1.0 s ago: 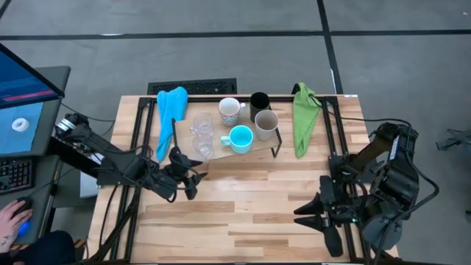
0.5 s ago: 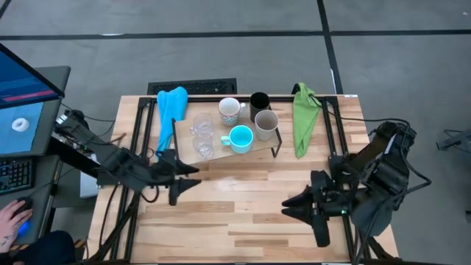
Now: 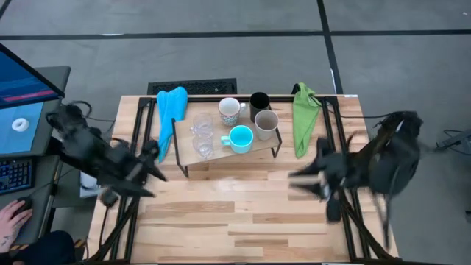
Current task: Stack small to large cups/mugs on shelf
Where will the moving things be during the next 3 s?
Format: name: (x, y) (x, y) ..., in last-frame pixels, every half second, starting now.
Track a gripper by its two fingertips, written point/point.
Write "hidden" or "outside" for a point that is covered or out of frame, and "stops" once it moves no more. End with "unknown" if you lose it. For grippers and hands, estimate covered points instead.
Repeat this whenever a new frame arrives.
robot's left gripper: (171, 180)/(160, 194) (162, 166)/(152, 179) (153, 184)/(140, 194) (158, 186)/(146, 195) (169, 189)/(161, 199) (170, 195)/(161, 205) unknown
robot's right gripper: (287, 188)/(286, 178) (320, 143)/(318, 135) (338, 148)/(333, 141) (326, 160)/(321, 155) (311, 181)/(308, 174) (307, 184)/(305, 178) unknown

